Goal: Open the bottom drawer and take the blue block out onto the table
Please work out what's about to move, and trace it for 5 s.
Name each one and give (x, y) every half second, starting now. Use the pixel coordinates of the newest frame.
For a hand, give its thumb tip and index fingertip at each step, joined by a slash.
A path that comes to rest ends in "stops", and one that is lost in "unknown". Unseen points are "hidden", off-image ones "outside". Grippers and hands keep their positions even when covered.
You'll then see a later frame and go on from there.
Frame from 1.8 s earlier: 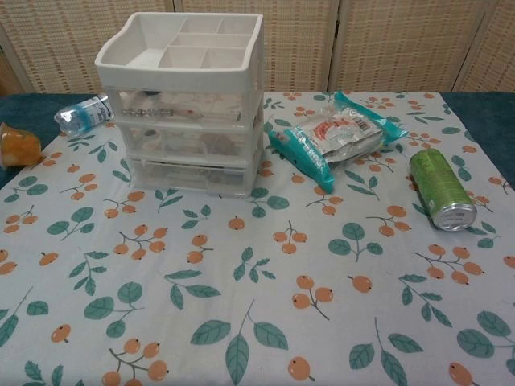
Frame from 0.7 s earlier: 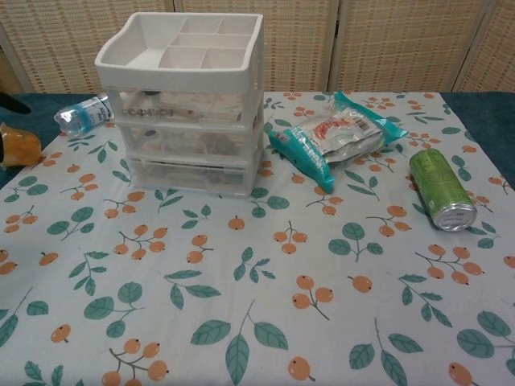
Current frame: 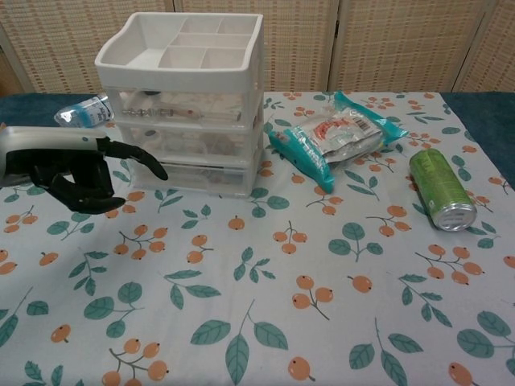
clear plastic drawer: (196, 161) (196, 161) (196, 161) (196, 160) (196, 159) (197, 158) (198, 159) (197, 164) (195, 171) stops
black and silver robot hand: (125, 201)/(166, 178) (175, 208)/(204, 183) (181, 205)/(199, 187) (188, 200)/(200, 188) (195, 194)/(205, 185) (201, 191)/(208, 186) (204, 192)/(213, 188) (201, 197)/(214, 193) (198, 207)/(212, 202) (196, 210)/(211, 203) (184, 209)/(200, 202)

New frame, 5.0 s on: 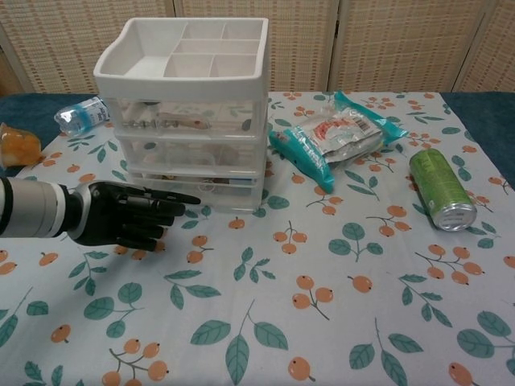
clear plastic drawer: (195, 175) (195, 175) (195, 175) (195, 175) (195, 175) (195, 175) (195, 175) (194, 180) (192, 189) (189, 202) (187, 211)
blue and white block: (241, 179) (241, 179) (241, 179) (241, 179) (241, 179) (241, 179) (241, 179) (240, 183) (240, 190) (238, 202) (236, 211)
tan plush keychain: (215, 169) (215, 169) (215, 169) (215, 169) (215, 169) (215, 169) (215, 169) (213, 172) (211, 180) (208, 191) (206, 198)
black and silver robot hand: (184, 209)/(200, 202) (184, 197)/(204, 185) (183, 189)/(207, 173) (179, 200)/(202, 181) (179, 204)/(204, 180) (180, 207)/(206, 181) (185, 209)/(210, 182) (188, 211)/(211, 189) (188, 216)/(208, 202) (185, 230)/(206, 219) (184, 236)/(203, 229)

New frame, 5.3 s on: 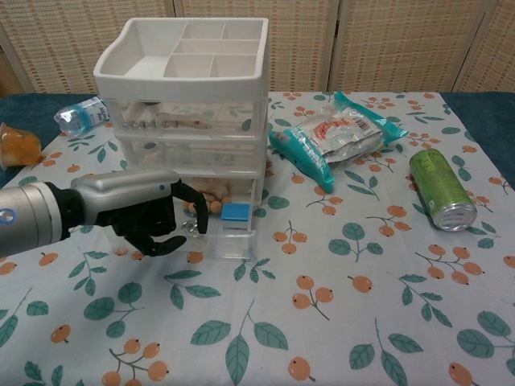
blue and white block: (236, 216) (236, 219) (236, 219) (236, 219) (236, 219) (236, 219) (234, 221) (228, 231) (225, 240) (226, 240) (220, 239)
black and silver robot hand: (185, 238)/(202, 232) (186, 240)/(206, 235) (181, 224)/(212, 207) (170, 206)/(207, 192) (182, 211)/(220, 197) (196, 214)/(234, 201) (206, 218)/(242, 206) (202, 223)/(235, 219) (201, 224)/(233, 223) (212, 234)/(245, 235) (216, 234)/(238, 246)

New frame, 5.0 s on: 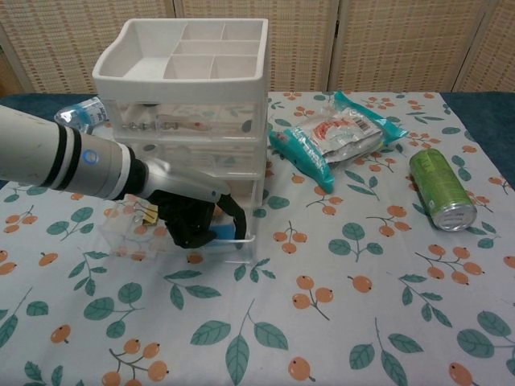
blue and white block: (220, 239) (208, 231) (194, 229) (186, 229) stops
black and silver robot hand: (216, 234)/(238, 246) (208, 226)/(225, 237) (195, 224)/(208, 239) (191, 217)/(203, 230) (189, 209)/(211, 211) (174, 205)/(206, 192) (167, 216)/(202, 207) (157, 222)/(198, 213) (161, 228)/(203, 216) (161, 230)/(208, 220) (160, 233)/(203, 225)

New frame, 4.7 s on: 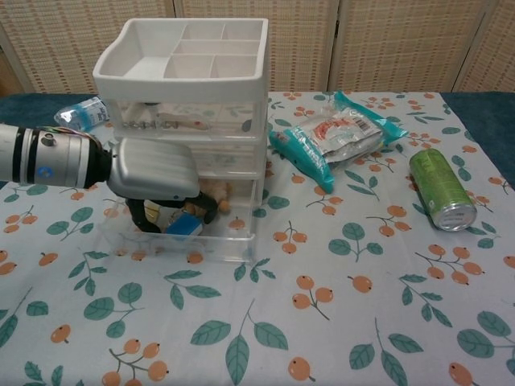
blue and white block: (184, 228) (182, 229) (178, 230) (178, 230) (179, 216) (173, 214) (171, 247) (192, 271) (196, 274) stops
black and silver robot hand: (160, 232)/(207, 223) (159, 234)/(201, 226) (159, 235)/(196, 230) (160, 234)/(196, 230) (161, 222)/(199, 212) (154, 222)/(194, 209) (151, 254)/(195, 243) (154, 260)/(213, 244) (115, 215)/(169, 180) outside outside

